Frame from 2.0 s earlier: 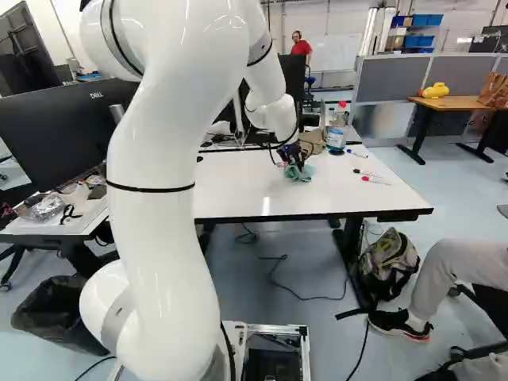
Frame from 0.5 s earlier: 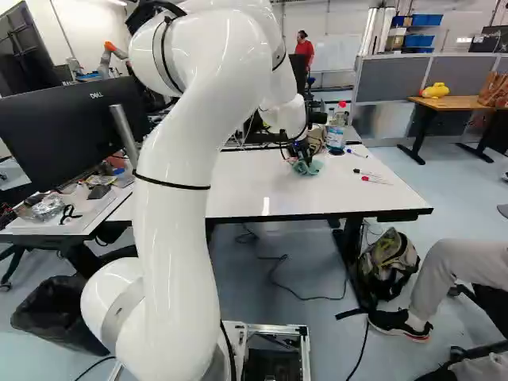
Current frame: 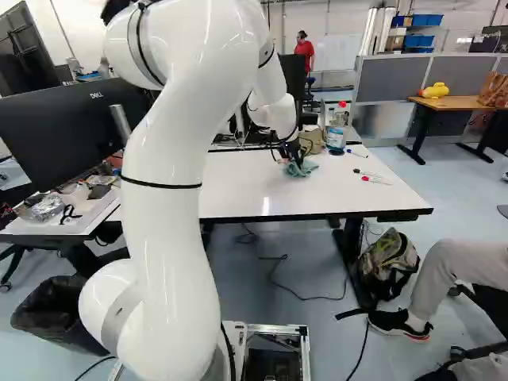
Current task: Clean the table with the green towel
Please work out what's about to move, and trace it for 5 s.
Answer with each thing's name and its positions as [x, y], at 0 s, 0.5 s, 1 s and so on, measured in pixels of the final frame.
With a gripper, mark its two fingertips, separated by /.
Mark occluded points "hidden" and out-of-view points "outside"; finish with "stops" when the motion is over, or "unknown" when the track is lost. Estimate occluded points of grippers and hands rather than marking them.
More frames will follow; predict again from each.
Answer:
green towel: [301, 167] [297, 174] [302, 175] [299, 174] [297, 172] [295, 174] [294, 176] [290, 178] [283, 180] [275, 181] [270, 176]
robot's right gripper: [296, 170]/[301, 171] [294, 176]/[298, 177] [301, 178]/[306, 179] [302, 172]/[307, 173] [294, 173]/[298, 174] [290, 179]/[295, 180] [291, 181]/[296, 182] [287, 174]/[292, 175] [276, 177]/[281, 177] [270, 181]/[275, 182] [270, 181]/[275, 182]

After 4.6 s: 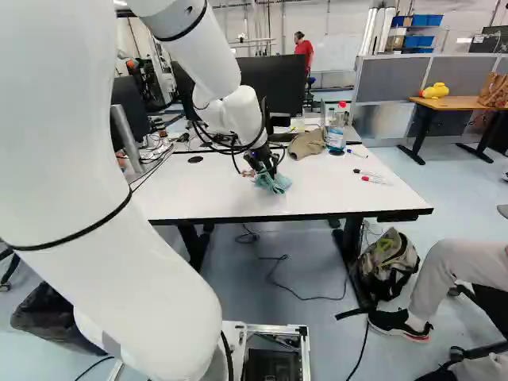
green towel: [273, 182] [269, 175] [264, 168] [259, 161] [255, 154] [251, 149] [250, 146] [248, 144] [249, 162] stops
robot's right gripper: [270, 181]/[275, 182] [270, 181]/[275, 182] [265, 170]/[270, 171] [259, 159]/[264, 159] [255, 154]/[260, 154] [251, 149]/[256, 149] [249, 145]/[253, 145] [248, 142]/[253, 142] [237, 141]/[262, 140] [236, 140]/[263, 140] [235, 144]/[262, 143]

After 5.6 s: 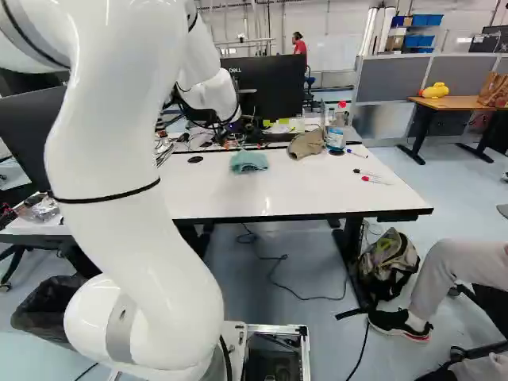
robot's right gripper: [233, 149]/[262, 149] [232, 154]/[262, 154] [231, 159]/[263, 159] [231, 161]/[263, 162] [231, 162]/[263, 163] [230, 164]/[262, 165] [228, 168]/[261, 168] [226, 172]/[258, 173] [222, 177]/[256, 177] [219, 180]/[254, 180] [217, 182]/[252, 182]

